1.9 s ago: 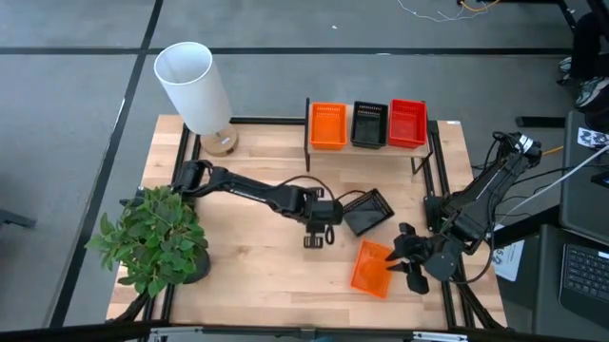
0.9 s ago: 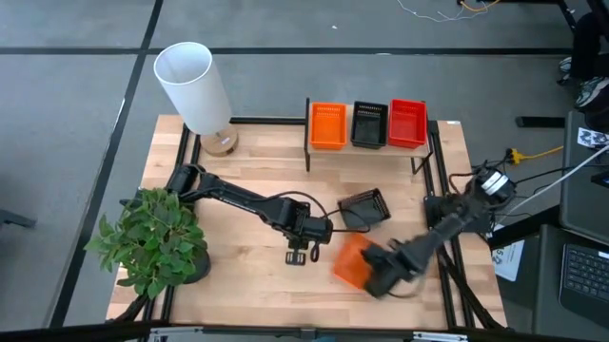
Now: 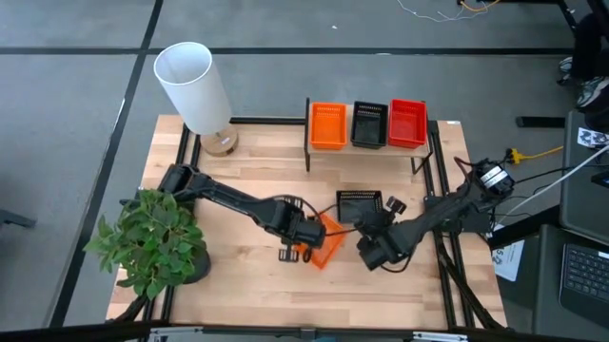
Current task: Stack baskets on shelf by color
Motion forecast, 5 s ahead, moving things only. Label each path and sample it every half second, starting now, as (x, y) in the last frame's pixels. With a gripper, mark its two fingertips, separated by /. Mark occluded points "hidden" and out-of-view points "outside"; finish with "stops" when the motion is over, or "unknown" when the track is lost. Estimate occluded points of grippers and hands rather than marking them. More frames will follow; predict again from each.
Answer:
black plastic basket: (359, 206) (359, 206) (363, 207) (367, 213) (367, 218) (367, 219) (374, 219) (377, 216) (376, 174) (376, 131) (375, 89)
robot's left gripper: (298, 228)/(298, 233) (285, 187)/(286, 193) (284, 172)/(285, 177) (289, 172)/(289, 177) (289, 177)/(290, 182) stops
robot's right gripper: (370, 219)/(374, 213) (368, 209)/(371, 203) (375, 212)/(377, 206) (373, 241)/(376, 235) (376, 242)/(376, 234) (379, 248)/(378, 240) (379, 242)/(379, 240) (383, 240)/(383, 240) (372, 193)/(372, 193) (389, 133)/(389, 133) (375, 118)/(375, 118)

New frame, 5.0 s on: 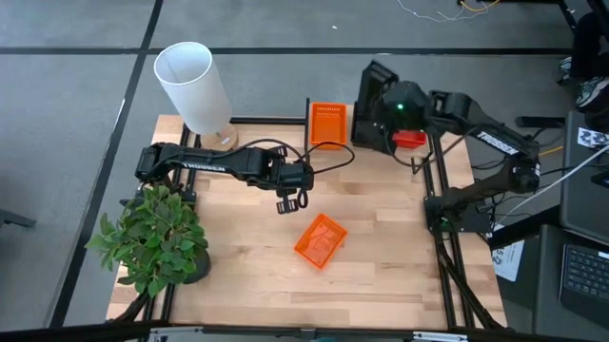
black plastic basket: (375, 89) (372, 112) (371, 117) (370, 122) stops
orange plastic basket: (321, 240) (321, 240) (321, 240) (321, 240) (321, 240) (321, 240) (321, 240) (321, 240) (321, 240) (324, 232) (327, 202)
robot's left gripper: (292, 177)/(293, 183) (292, 177)/(293, 183) (293, 177)/(294, 182) (293, 177)/(294, 182) (293, 177)/(294, 182) (294, 175)/(295, 180) (307, 198)/(307, 203) (316, 250)/(314, 256) (313, 261)/(310, 268) (312, 253)/(312, 253) (324, 221)/(324, 221)
robot's right gripper: (375, 118)/(375, 118) (372, 137)/(372, 137) (373, 139)/(374, 136) (371, 137)/(372, 129) (375, 136)/(378, 129) (382, 142)/(385, 134) (397, 198)/(399, 190) (399, 226)/(401, 219) (395, 238)/(397, 231) stops

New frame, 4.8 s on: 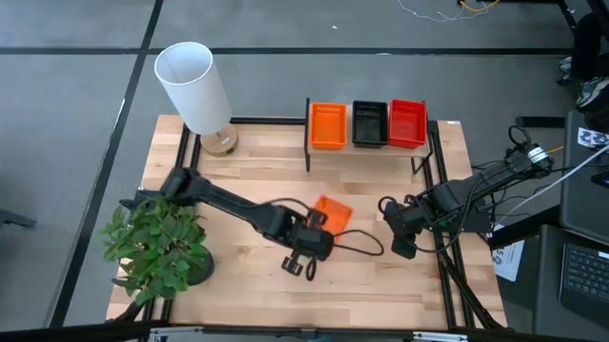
orange plastic basket: (326, 223) (328, 171) (330, 119) (327, 113) (327, 122) stops
robot's left gripper: (316, 245)/(316, 245) (334, 168)/(334, 168) (329, 127)/(329, 127) (327, 136)/(327, 136) (327, 134)/(327, 136) (331, 130)/(331, 136) (334, 163)/(332, 169) (297, 170)/(295, 176) (269, 176)/(267, 182) (254, 174)/(253, 180) (255, 188)/(255, 193)
robot's right gripper: (394, 238)/(396, 231) (393, 238)/(395, 232) (396, 243)/(397, 236) (398, 246)/(399, 239) (398, 247)/(399, 239) (398, 247)/(399, 239) (397, 249)/(398, 241) (401, 236)/(402, 228) (397, 228)/(397, 220) (395, 233)/(393, 225) (392, 216)/(391, 207)

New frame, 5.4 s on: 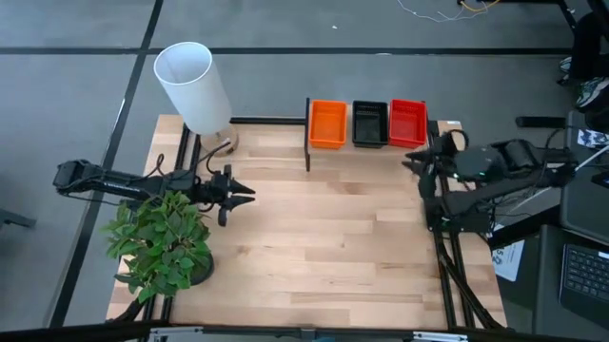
robot's right gripper: (401, 164)/(404, 158) (389, 143)/(394, 137) (396, 132)/(402, 128) (409, 140)/(414, 135) (403, 131)/(408, 127) (391, 170)/(390, 163) (373, 196)/(372, 188) (375, 204)/(374, 196) (380, 202)/(379, 194) stops

